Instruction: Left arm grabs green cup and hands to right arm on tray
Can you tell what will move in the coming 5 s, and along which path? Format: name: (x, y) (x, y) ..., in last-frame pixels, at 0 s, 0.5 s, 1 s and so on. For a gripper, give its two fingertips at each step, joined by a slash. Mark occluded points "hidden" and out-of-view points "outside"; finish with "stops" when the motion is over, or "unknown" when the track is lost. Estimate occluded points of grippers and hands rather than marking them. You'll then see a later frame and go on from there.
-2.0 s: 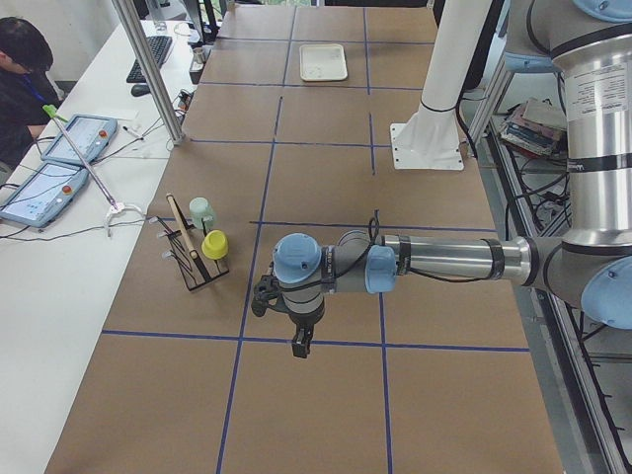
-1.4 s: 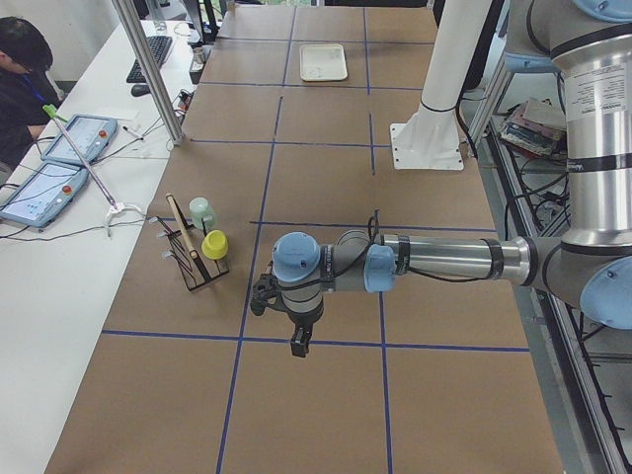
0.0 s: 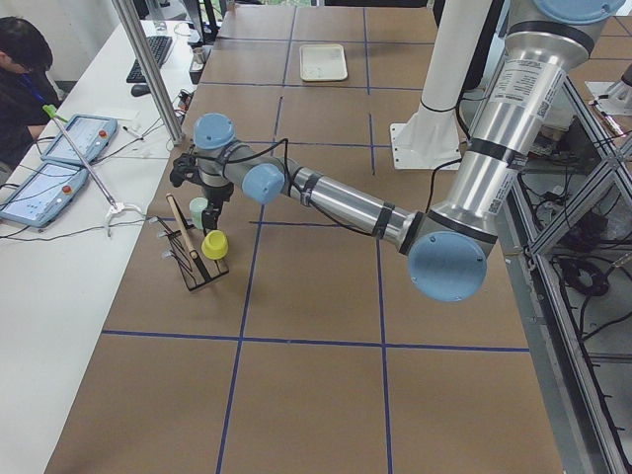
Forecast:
pale green cup: (202, 212) (202, 212) (202, 212) (202, 212) (202, 212) (200, 212) (200, 205) (207, 185) (213, 164) (232, 142) (261, 119)
robot's left gripper: (214, 229)/(226, 203) (202, 206)/(213, 184) (190, 213)/(201, 193) (198, 217)/(207, 197) (199, 220)/(208, 200) (197, 221)/(205, 202) (192, 212)/(198, 197) (194, 187)/(199, 171) (211, 169)/(210, 151) (237, 153)/(233, 134) (279, 130)/(274, 112)
robot's right gripper: (329, 8)/(326, 0) (329, 8)/(326, 0) (329, 8)/(326, 1) (329, 8)/(326, 1) (329, 8)/(326, 1) (329, 8)/(326, 1) (329, 8)/(326, 1) (329, 8)/(326, 1) (324, 9)/(322, 4) (312, 22)/(314, 20) (308, 45)/(311, 49)

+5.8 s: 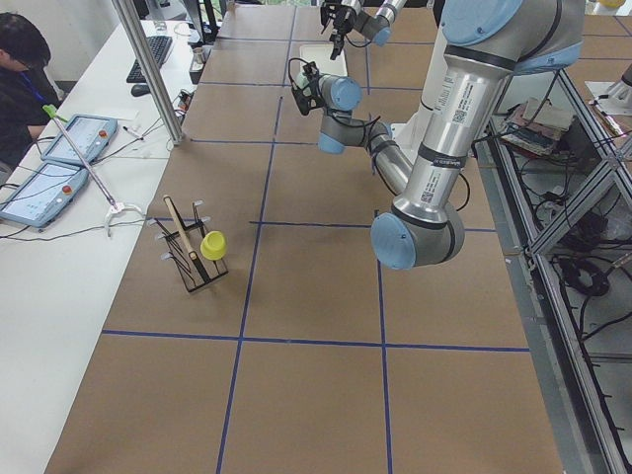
pale green cup: (307, 82) (326, 69) (340, 60) (345, 61) (350, 62) stops
robot's left gripper: (313, 91)/(306, 73) (331, 80)/(324, 63) (340, 78)/(333, 61) (348, 76)/(342, 59) stops
robot's right gripper: (333, 43)/(333, 60) (345, 37)/(344, 60) (346, 34)/(346, 58) (345, 35)/(345, 60) (345, 36)/(345, 61) (345, 39)/(345, 63) (346, 41)/(346, 65) (348, 49)/(348, 65) stops

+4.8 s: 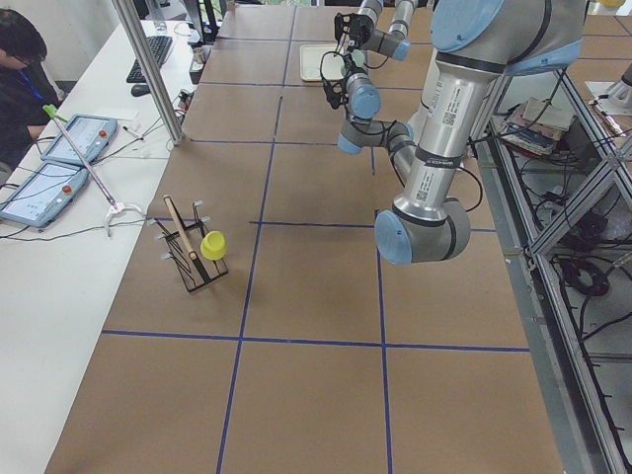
pale green cup: (354, 63) (354, 63) (354, 63) (354, 63) (351, 66) (342, 73) (320, 72) (311, 61) (307, 46) (309, 34) (313, 36)
robot's left gripper: (353, 75)/(347, 58) (353, 76)/(347, 59) (353, 76)/(347, 58) (353, 80)/(344, 56) (332, 88)/(323, 63) (289, 122)/(280, 97) (268, 161)/(264, 136) (261, 219)/(264, 194) (254, 277)/(265, 251) (273, 325)/(284, 292) (293, 337)/(302, 302)
robot's right gripper: (350, 52)/(350, 61) (350, 52)/(350, 60) (349, 55)/(349, 58) (350, 56)/(350, 57) (349, 57)/(349, 59) (340, 66)/(340, 67) (317, 72)/(317, 72) (308, 66)/(308, 66) (308, 52)/(308, 52) (311, 36)/(311, 36) (317, 33)/(317, 32)

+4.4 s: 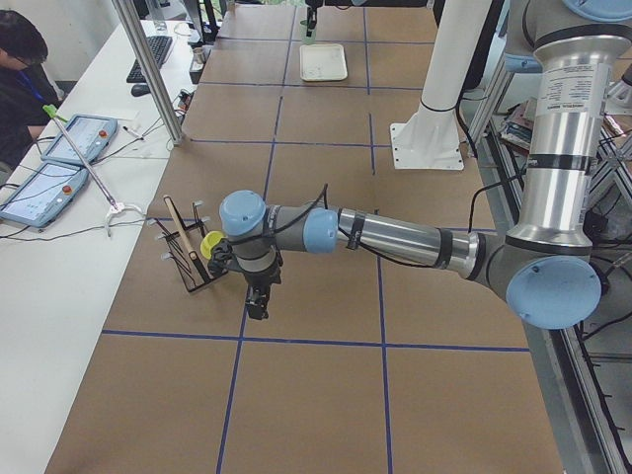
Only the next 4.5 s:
pale green cup: (308, 34) (312, 35) (316, 37) (319, 40) (321, 45) (322, 50) stops
robot's left gripper: (264, 315)/(276, 283) (291, 338)/(300, 302) (294, 336)/(303, 300) (295, 334)/(303, 298) (293, 333)/(302, 297) (293, 332)/(301, 296) (292, 331)/(300, 296) (293, 333)/(301, 298) (297, 339)/(304, 302) (302, 341)/(308, 305)
robot's right gripper: (310, 40)/(309, 39) (316, 33)/(316, 33) (318, 35)/(318, 35) (320, 49)/(320, 49) (324, 58)/(324, 57) (326, 57)/(325, 51) (325, 27)/(321, 17) (333, 9)/(330, 0) stops

